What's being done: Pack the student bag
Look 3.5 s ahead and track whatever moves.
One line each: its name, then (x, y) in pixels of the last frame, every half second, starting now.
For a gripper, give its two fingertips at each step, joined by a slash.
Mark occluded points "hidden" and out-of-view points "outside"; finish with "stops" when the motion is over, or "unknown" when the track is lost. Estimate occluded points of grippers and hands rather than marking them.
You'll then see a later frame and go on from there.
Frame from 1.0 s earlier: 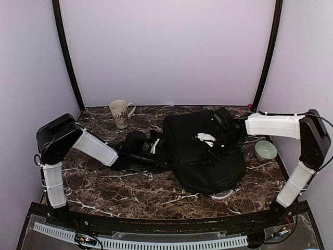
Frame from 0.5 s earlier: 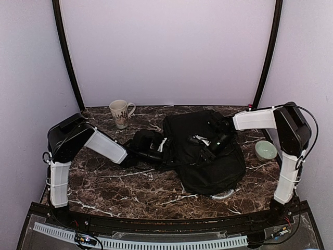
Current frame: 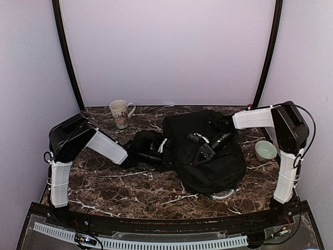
left gripper: (177, 166)/(176, 163) (177, 166)/(176, 163) (177, 166)/(176, 163) (175, 167)/(174, 164) (171, 167)/(170, 164) (169, 165)/(169, 162) (161, 153)/(163, 149) (154, 141)/(157, 137)
right gripper: (193, 164)/(195, 165) (193, 163)/(195, 163) (193, 164)/(195, 165) (197, 163)/(199, 163) (220, 157)/(222, 158) (229, 152)/(231, 153) (236, 134)/(237, 135) (243, 115)/(244, 118)

